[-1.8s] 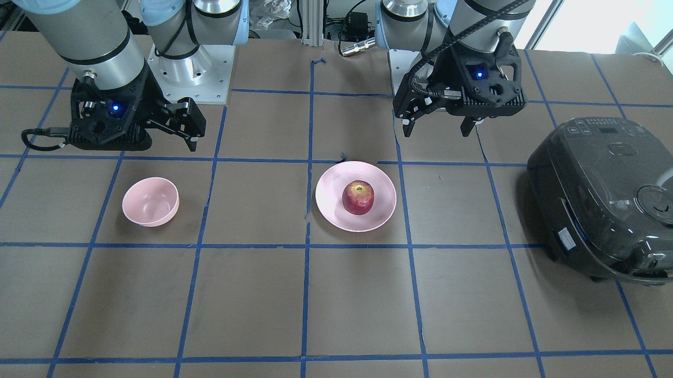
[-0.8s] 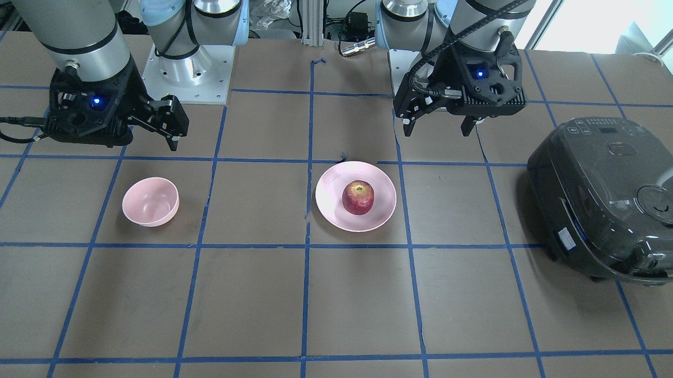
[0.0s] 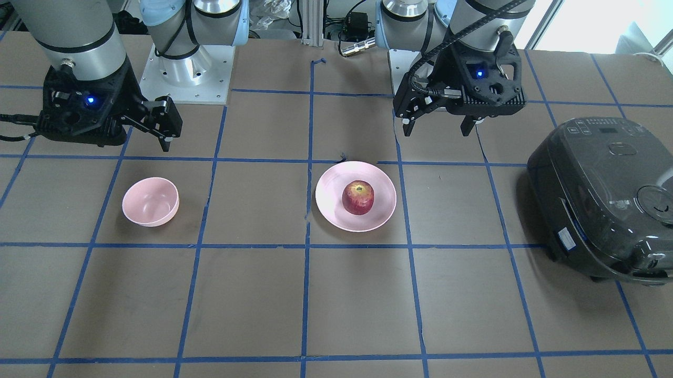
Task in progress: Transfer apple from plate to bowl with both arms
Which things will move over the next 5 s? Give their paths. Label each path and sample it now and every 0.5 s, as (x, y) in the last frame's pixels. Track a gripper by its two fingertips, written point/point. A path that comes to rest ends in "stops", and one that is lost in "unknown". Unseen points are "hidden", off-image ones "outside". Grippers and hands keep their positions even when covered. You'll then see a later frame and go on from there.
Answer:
small pink bowl: (150, 202) (150, 202) (150, 202) (150, 202) (150, 202) (150, 202) (150, 202) (150, 202) (150, 202) (150, 202) (187, 200)
robot's left gripper: (461, 132)/(409, 133) (461, 132)/(409, 133) (461, 132)/(409, 133) (441, 141)/(392, 142) (403, 168)/(360, 170) (386, 183)/(348, 186) (382, 192)/(346, 194) (378, 194)/(343, 195) (372, 195)/(341, 196) (371, 202)/(340, 203) (368, 205)/(336, 207)
robot's right gripper: (167, 146)/(109, 142) (188, 136)/(133, 135) (199, 133)/(147, 133) (204, 133)/(152, 133) (158, 153)/(109, 153) (131, 177)/(88, 182) (134, 190)/(96, 195) (142, 197)/(106, 201) (146, 201)/(114, 205) (135, 204)/(126, 205) (144, 203)/(143, 204)

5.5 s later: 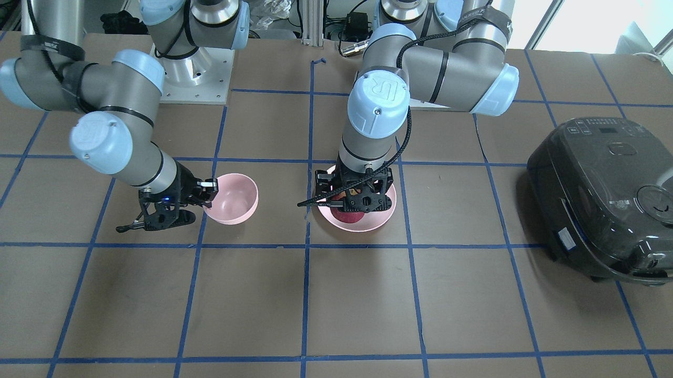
red apple: (348, 207) (335, 207) (323, 207) (305, 207) (283, 207) (261, 208) (249, 208) stops
small pink bowl: (230, 198) (237, 201) (243, 204) (246, 205) stops
robot's left gripper: (365, 198)/(331, 200) (364, 198)/(330, 200) (353, 196)/(320, 202) (312, 195)/(279, 204) (272, 195)/(240, 205) (265, 196)/(234, 205) (267, 193)/(230, 204) (271, 188)/(231, 197) (301, 149)/(256, 152) (356, 115)/(308, 114) (441, 131)/(391, 131)
robot's right gripper: (207, 203)/(205, 203) (225, 203)/(223, 204) (226, 204)/(201, 207) (172, 195)/(125, 196) (146, 176)/(96, 175) (147, 176)/(97, 176) (147, 177)/(98, 176) (144, 176)/(93, 175) (141, 168)/(89, 166) (164, 156)/(111, 157) (187, 145)/(135, 145)

